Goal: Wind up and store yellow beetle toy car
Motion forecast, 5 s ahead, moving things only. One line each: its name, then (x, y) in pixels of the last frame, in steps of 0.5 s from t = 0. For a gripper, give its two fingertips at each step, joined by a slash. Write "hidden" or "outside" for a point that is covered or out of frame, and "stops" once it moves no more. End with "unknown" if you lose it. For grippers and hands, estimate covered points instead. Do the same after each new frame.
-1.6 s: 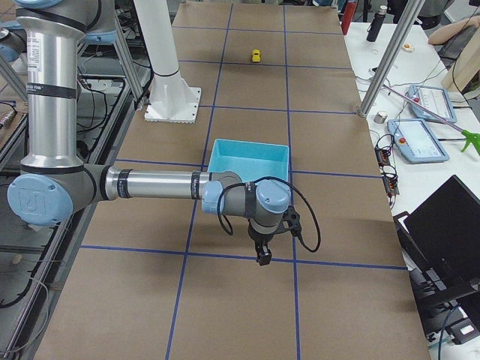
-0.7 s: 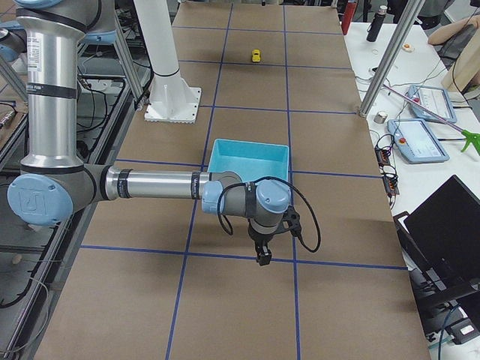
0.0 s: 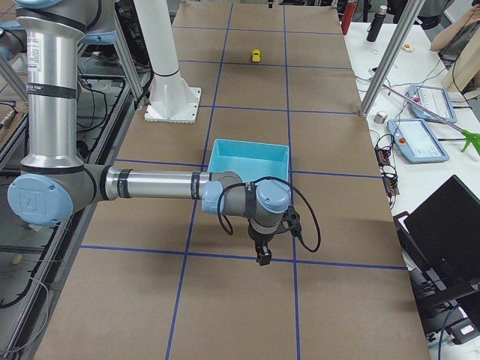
robot's left gripper: (272, 7)/(271, 12) (274, 20)/(269, 24) (266, 38)/(258, 42) (263, 43)/(252, 45) (264, 43)/(251, 45) (265, 45)/(252, 46) (265, 50)/(251, 50) (262, 47)/(248, 47) (268, 43)/(254, 44) (271, 47)/(257, 48) (267, 53)/(253, 53)

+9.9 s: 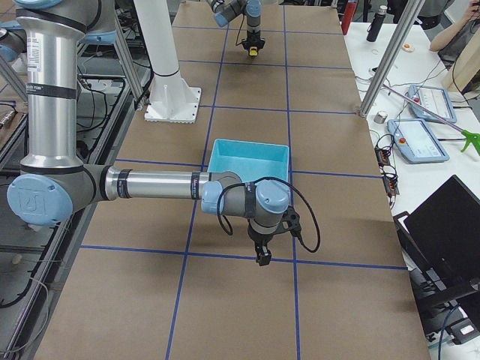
yellow beetle toy car: (253, 50) (251, 49) (249, 48) (247, 47) (246, 46) (246, 46) (246, 45) stops
robot's left gripper: (258, 57)/(250, 57) (256, 55)/(249, 56) (253, 55)/(246, 55) (251, 54)/(244, 54) (251, 53)/(243, 53) (250, 52)/(243, 52) (250, 51)/(243, 51) stops

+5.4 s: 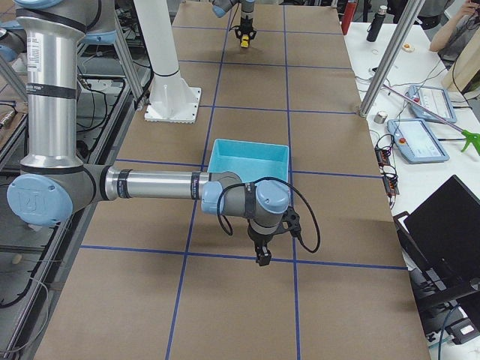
yellow beetle toy car: (245, 41) (245, 40) (245, 40) (245, 39) (246, 38) (245, 43) (237, 76) (230, 109) (224, 136) (223, 138) (222, 140)
robot's left gripper: (249, 49)/(242, 48) (248, 48)/(242, 47) (249, 47)/(242, 47) (249, 47)/(242, 47) (249, 47)/(242, 46) (251, 45)/(242, 44) (255, 42)/(242, 41) (256, 40)/(244, 39) (258, 37)/(245, 37) (258, 37)/(245, 37) (261, 33)/(248, 33)

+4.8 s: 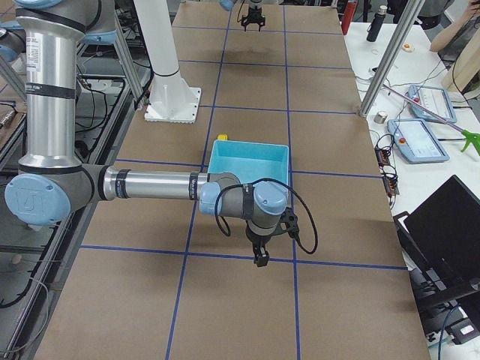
robot's left gripper: (259, 36)/(246, 36) (266, 26)/(254, 29) (269, 18)/(261, 24) (268, 14)/(265, 22) (269, 3)/(270, 10) outside outside/(264, 0) outside outside stops
robot's right gripper: (250, 236)/(257, 262) (250, 236)/(257, 261) (250, 236)/(257, 261) (250, 236)/(257, 261) (250, 236)/(257, 261) (250, 236)/(256, 262) (256, 231)/(264, 256) (275, 209)/(287, 232) (290, 181)/(306, 199) (297, 145)/(317, 159) (293, 140)/(314, 151)

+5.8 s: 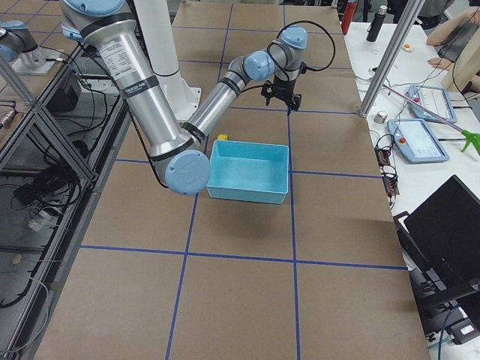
yellow beetle toy car: (222, 140) (222, 140) (222, 140) (222, 140) (222, 140) (222, 140) (222, 140) (224, 140) (229, 139) (239, 135) (249, 132)
robot's right gripper: (268, 106)/(287, 115) (235, 100)/(253, 109) (222, 117)/(241, 123) (222, 128)/(241, 129) (217, 134)/(235, 135) (214, 140)/(232, 141) (216, 143)/(234, 143) (218, 145)/(236, 145) (221, 146)/(232, 146) (225, 139)/(235, 139) (242, 132)/(253, 132)

